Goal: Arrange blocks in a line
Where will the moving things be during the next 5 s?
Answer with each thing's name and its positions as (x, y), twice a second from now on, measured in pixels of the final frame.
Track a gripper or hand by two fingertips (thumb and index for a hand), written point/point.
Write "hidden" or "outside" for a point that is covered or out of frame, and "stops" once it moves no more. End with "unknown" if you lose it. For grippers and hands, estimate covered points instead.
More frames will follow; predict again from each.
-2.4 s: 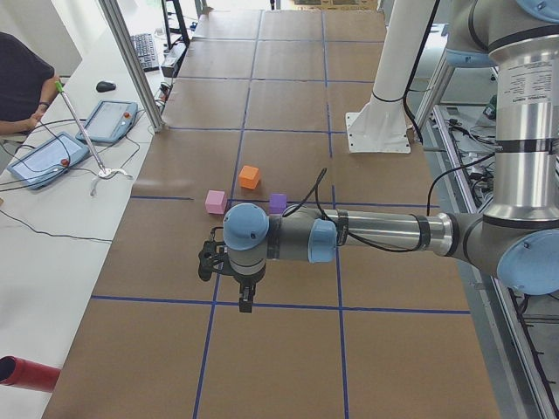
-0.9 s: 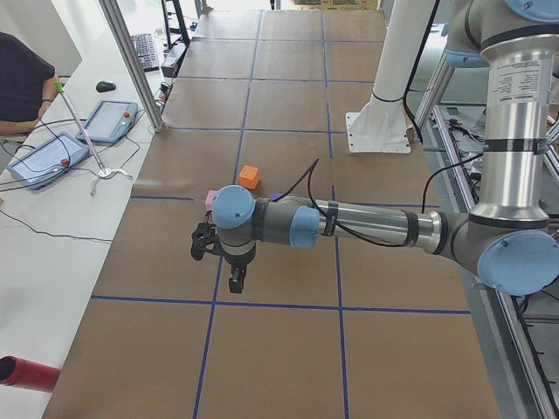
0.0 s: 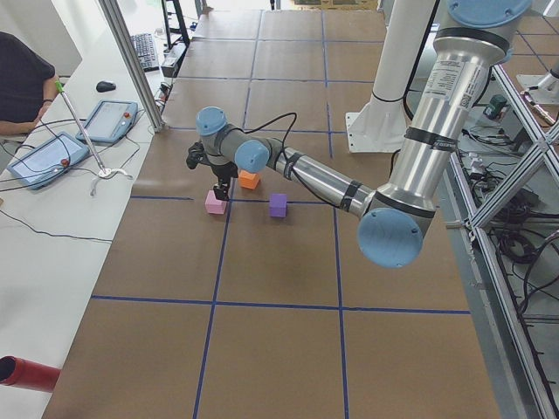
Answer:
orange block: (250, 177) (250, 177) (250, 177) (250, 177) (250, 177) (250, 177) (250, 176) (247, 179) (244, 182) (242, 186) (243, 193)
black robot gripper: (220, 199)/(224, 190) (227, 192)/(231, 183) (233, 184)/(237, 176) (239, 180)/(242, 172) (242, 182)/(245, 173) (245, 182)/(248, 174) (247, 182)/(251, 174) (245, 185)/(248, 176) (243, 188)/(245, 179) (241, 192)/(244, 183) (242, 199)/(245, 189)

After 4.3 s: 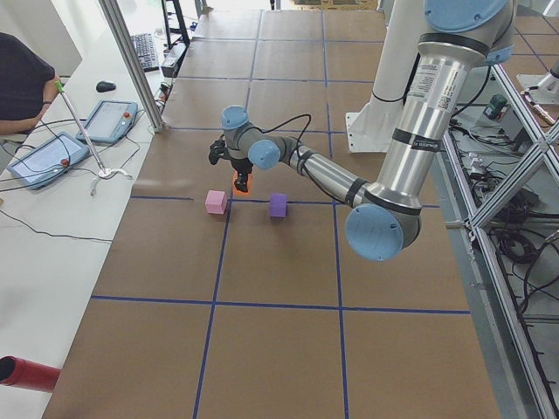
orange block: (242, 184) (243, 191) (244, 197) (245, 202) stops
black robot gripper: (241, 189)/(244, 181) (241, 196)/(244, 187) (242, 203)/(245, 194) (242, 208)/(246, 199) (243, 209)/(247, 200) (244, 210)/(248, 201) (245, 211)/(248, 201) (245, 212)/(248, 201) (245, 208)/(247, 198) (240, 205)/(242, 194) (234, 230)/(237, 219)

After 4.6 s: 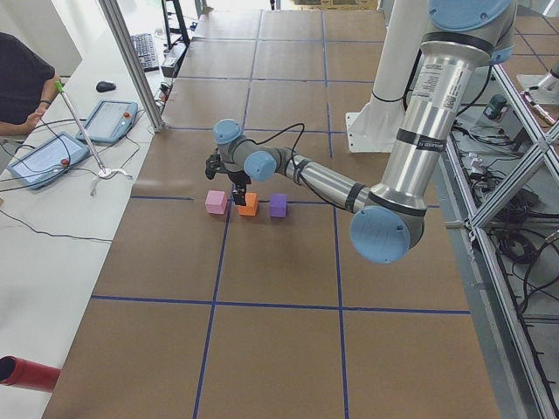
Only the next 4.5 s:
black robot gripper: (239, 204)/(241, 194) (233, 236)/(236, 224) (226, 267)/(231, 255) (223, 291)/(228, 279) (228, 300)/(232, 287) (235, 313)/(237, 300) (240, 321)/(242, 307) (241, 319)/(243, 305) (243, 321)/(246, 308) (244, 323)/(247, 309)
human hand on the right: (31, 116)/(29, 122) (33, 114)/(32, 121) (34, 112)/(35, 119) (36, 110)/(38, 117) (36, 109)/(36, 115) (31, 109)/(27, 114) (27, 109)/(20, 113) (29, 110)/(22, 114) (33, 111)/(28, 116) (35, 112)/(31, 118)

